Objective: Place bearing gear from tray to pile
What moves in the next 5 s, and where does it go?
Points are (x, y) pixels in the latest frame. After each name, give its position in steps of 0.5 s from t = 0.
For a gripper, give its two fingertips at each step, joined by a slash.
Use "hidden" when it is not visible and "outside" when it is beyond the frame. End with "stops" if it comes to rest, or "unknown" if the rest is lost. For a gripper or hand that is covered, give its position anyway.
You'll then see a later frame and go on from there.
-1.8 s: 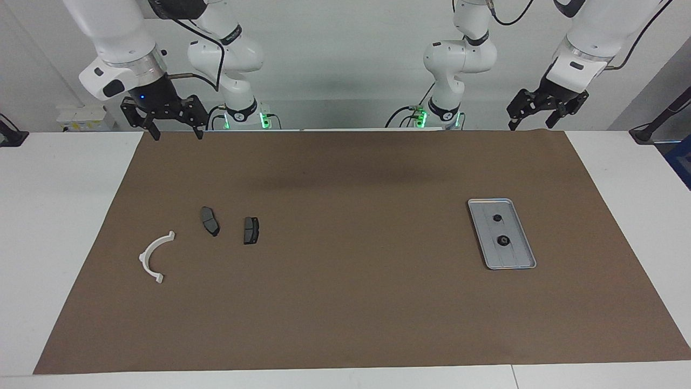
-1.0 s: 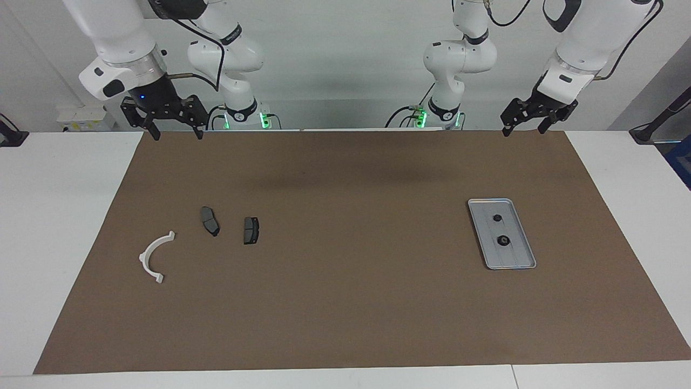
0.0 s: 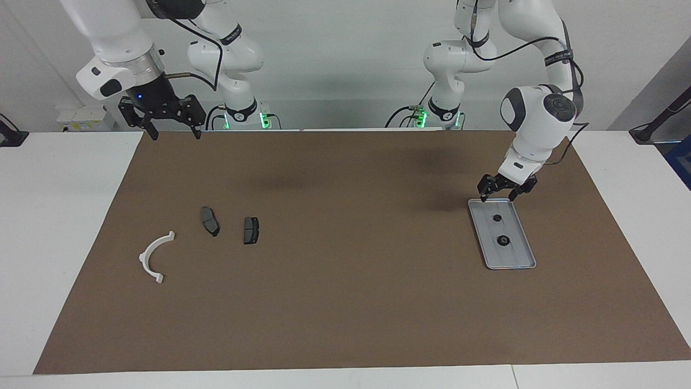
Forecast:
small black bearing gear: (497, 217) (497, 217) (497, 217) (497, 217) (494, 217) (452, 211) (379, 204) (359, 210) (355, 217) stops
robot's left gripper: (485, 201)/(511, 199) (486, 209)/(512, 209) (488, 216)/(513, 216) (490, 218)/(508, 218) (494, 219)/(501, 219) (450, 218)/(457, 217) (366, 206)/(373, 204) (352, 220)/(358, 217) (352, 220)/(359, 218) (348, 224)/(367, 217) (389, 227)/(413, 221)
robot's right gripper: (157, 137)/(197, 136) (158, 147)/(197, 146) (173, 176)/(210, 176) (190, 210)/(224, 211) (192, 218)/(227, 219) (192, 218)/(226, 219) (191, 218)/(225, 219) (190, 218)/(224, 220) (190, 218)/(224, 220) (191, 218)/(225, 220) (203, 216)/(236, 220)

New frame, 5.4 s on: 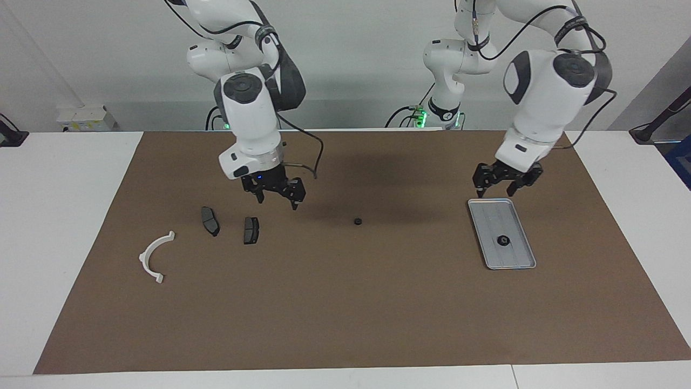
small black bearing gear: (357, 221) (357, 221) (357, 221) (357, 221) (357, 221) (357, 221) (358, 222) (360, 223) (356, 222) (331, 220) (270, 220)
large black bearing gear: (503, 240) (503, 240) (503, 240) (503, 240) (503, 240) (503, 240) (503, 240) (505, 238) (506, 236) (477, 239) (412, 233)
robot's left gripper: (474, 196)/(502, 194) (511, 221)/(536, 221) (504, 234)/(529, 234) (502, 239)/(526, 238) (498, 240)/(521, 239) (497, 241)/(518, 241) (497, 244)/(508, 244) (505, 239)/(516, 239) (503, 238)/(515, 237) (470, 245)/(480, 242) (386, 230)/(395, 226)
robot's right gripper: (260, 203)/(291, 209) (323, 189)/(354, 196) (346, 202)/(375, 212) (349, 216)/(376, 227) (346, 218)/(371, 230) (346, 218)/(370, 228) (349, 220)/(365, 227) (354, 223)/(361, 226) (353, 221)/(359, 224) (313, 217)/(321, 221) (225, 231)/(235, 232)

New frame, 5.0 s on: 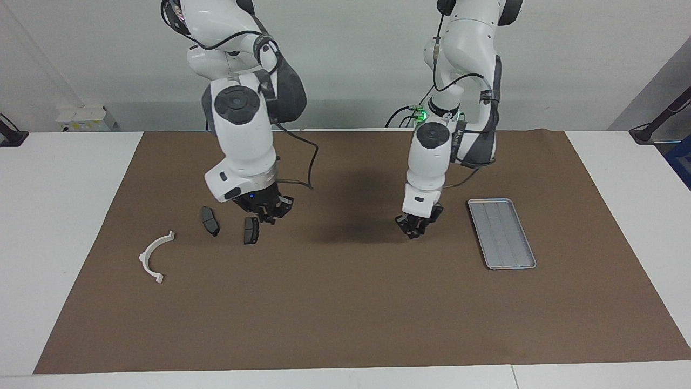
small black bearing gear: (270, 220) (199, 262) (197, 280) (195, 285) stops
large black bearing gear: (411, 233) (357, 218) (348, 215) stops
robot's left gripper: (385, 230)/(395, 226) (353, 222)/(362, 218) (344, 220)/(353, 216) (342, 221)/(357, 216) (360, 230)/(387, 222) (473, 216)/(505, 209) (538, 170)/(572, 165) (540, 140)/(574, 136) (529, 134)/(564, 130) stops
robot's right gripper: (224, 232)/(234, 232) (193, 264)/(202, 264) (189, 282)/(198, 282) (189, 288)/(197, 288) (187, 288)/(201, 288) (184, 264)/(219, 265) (260, 219)/(292, 229) (326, 202)/(354, 214) (343, 207)/(369, 218) (341, 213)/(365, 226) (345, 218)/(359, 224)

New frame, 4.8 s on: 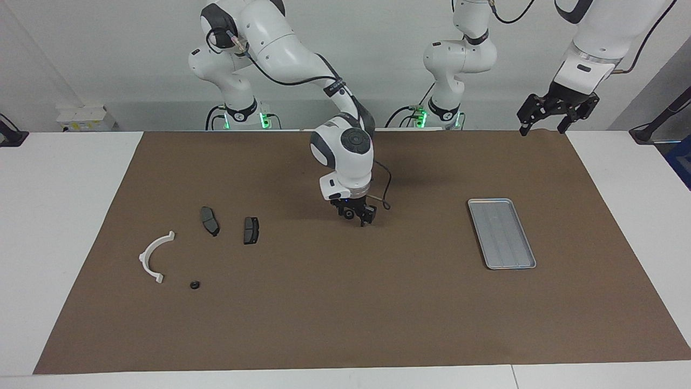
large black bearing gear: (349, 214) (352, 216) (351, 218) (266, 231) (227, 247) (223, 265) stops
robot's left gripper: (526, 133)/(561, 130) (524, 132)/(561, 132) (513, 132)/(548, 133) stops
robot's right gripper: (342, 215)/(363, 226) (347, 219)/(356, 223) (338, 221)/(347, 226) (253, 227)/(266, 230) (211, 252)/(223, 253) (216, 268)/(227, 268) (213, 273)/(225, 274) (197, 268)/(229, 269) (184, 260)/(217, 263) (165, 200)/(203, 201) (157, 135)/(197, 134)

